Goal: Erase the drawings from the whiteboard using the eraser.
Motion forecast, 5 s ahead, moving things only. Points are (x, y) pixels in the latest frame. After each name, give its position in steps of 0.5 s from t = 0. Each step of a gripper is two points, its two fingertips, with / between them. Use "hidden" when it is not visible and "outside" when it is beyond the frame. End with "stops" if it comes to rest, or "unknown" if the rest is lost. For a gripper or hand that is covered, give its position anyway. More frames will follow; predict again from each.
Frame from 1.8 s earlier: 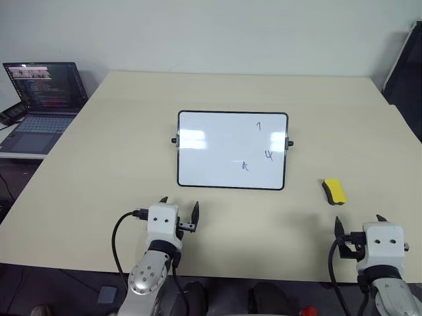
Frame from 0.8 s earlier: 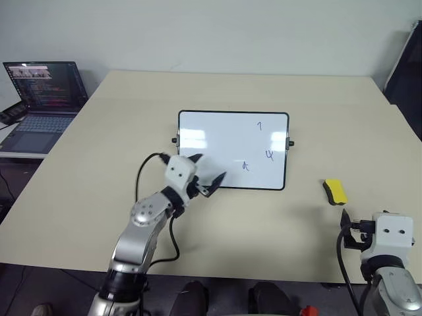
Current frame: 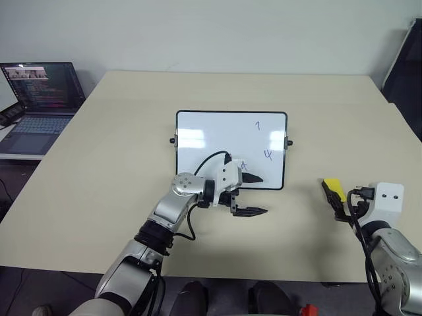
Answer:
yellow and black eraser: (334, 192) (334, 192) (334, 192) (335, 191) (334, 187) (322, 174) (299, 159) (278, 152) (268, 157) (273, 157) (279, 157)
left gripper: (263, 180)/(268, 211) (269, 182)/(272, 213) (271, 178)/(276, 209) (271, 176)/(277, 207) (255, 167)/(266, 195) (221, 160)/(240, 182) (209, 158)/(231, 177) (212, 156)/(235, 176) (216, 157)/(238, 177) (218, 158)/(240, 178) (220, 158)/(242, 179)
right gripper: (328, 192)/(367, 192) (322, 189)/(359, 188) (317, 187)/(354, 186) (322, 187)/(348, 186) (325, 184)/(344, 183) (313, 175)/(332, 172) (291, 162)/(309, 157) (271, 156)/(287, 150) (262, 161)/(277, 155) (267, 160)/(283, 154) (272, 160)/(288, 154)

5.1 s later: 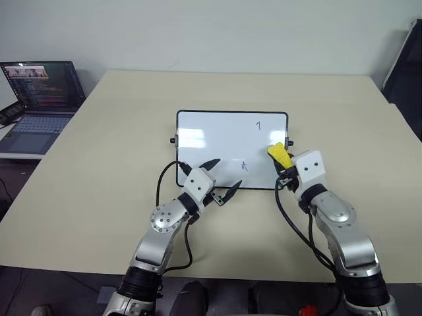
yellow and black eraser: (280, 157) (278, 157) (280, 157) (270, 146) (264, 128) (265, 132) (271, 137) (274, 136) (274, 140) (279, 149) (262, 157)
left gripper: (220, 159)/(242, 180) (220, 158)/(242, 179) (221, 158)/(242, 178) (220, 157)/(242, 177) (218, 158)/(240, 178) (217, 158)/(239, 178) (217, 158)/(240, 178) (219, 158)/(242, 178) (221, 159)/(244, 179) (219, 165)/(242, 185) (216, 169)/(239, 189)
right gripper: (273, 159)/(289, 153) (272, 160)/(288, 154) (272, 160)/(289, 154) (264, 150)/(279, 143) (258, 132)/(273, 124) (259, 137)/(274, 129) (265, 143)/(280, 135) (268, 142)/(284, 134) (268, 145)/(284, 138) (273, 154)/(287, 145) (255, 162)/(267, 151)

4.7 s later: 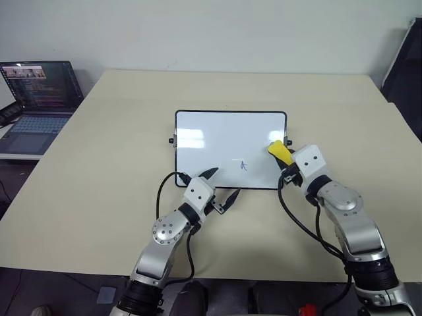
yellow and black eraser: (281, 153) (249, 159) (247, 165) (260, 174) (260, 173) (256, 168) (278, 176) (329, 172) (341, 186) (328, 190) (322, 192)
left gripper: (218, 168)/(241, 188) (215, 171)/(238, 190) (214, 172)/(237, 191) (215, 171)/(238, 190) (217, 169)/(240, 189) (218, 169)/(241, 189) (219, 169)/(242, 189) (244, 164)/(262, 190) (268, 183)/(275, 214) stops
right gripper: (275, 157)/(289, 149) (242, 165)/(253, 152) (242, 170)/(251, 158) (256, 179)/(265, 168) (256, 179)/(265, 167) (252, 173)/(261, 162) (273, 181)/(284, 171) (322, 176)/(338, 168) (333, 189)/(349, 183) (320, 193)/(337, 187) (311, 193)/(337, 187)

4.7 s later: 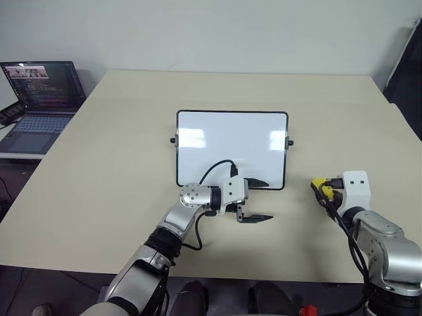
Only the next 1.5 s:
left gripper: (270, 185)/(274, 217) (268, 184)/(272, 215) (239, 161)/(253, 189) (164, 186)/(192, 194)
right gripper: (315, 194)/(332, 188) (308, 192)/(341, 186) (320, 184)/(356, 180) (344, 207)/(385, 208)

